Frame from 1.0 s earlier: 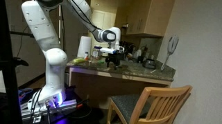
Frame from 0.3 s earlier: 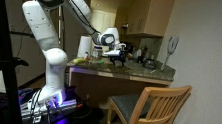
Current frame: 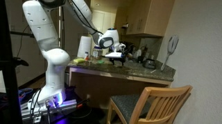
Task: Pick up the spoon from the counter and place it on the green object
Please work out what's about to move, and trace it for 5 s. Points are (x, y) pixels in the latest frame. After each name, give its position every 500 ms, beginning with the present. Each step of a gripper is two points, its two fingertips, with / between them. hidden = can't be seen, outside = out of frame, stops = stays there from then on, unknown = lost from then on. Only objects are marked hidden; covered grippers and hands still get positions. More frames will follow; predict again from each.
gripper: (123, 65)/(114, 65) (121, 64)/(112, 64) (118, 66)/(110, 66) (121, 56)/(113, 57) (117, 61)/(109, 60) (116, 64)/(109, 62) (114, 67)/(107, 65) (114, 68)/(107, 66) (114, 67)/(108, 66) (114, 67)/(111, 67) (114, 67)/(112, 67)

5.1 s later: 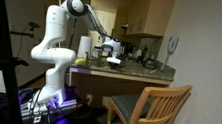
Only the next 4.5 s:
small spoon: (111, 68) (107, 62) (101, 59) (102, 60) (102, 61) (103, 62) stops
gripper: (114, 67)/(111, 67) (109, 61)/(107, 61) (103, 58)/(100, 57) (103, 57)/(100, 57) (104, 60)/(102, 59) (105, 61)/(102, 61) (103, 61)/(101, 61) (103, 60)/(101, 60) (105, 62)/(102, 62) (107, 61)/(100, 61)

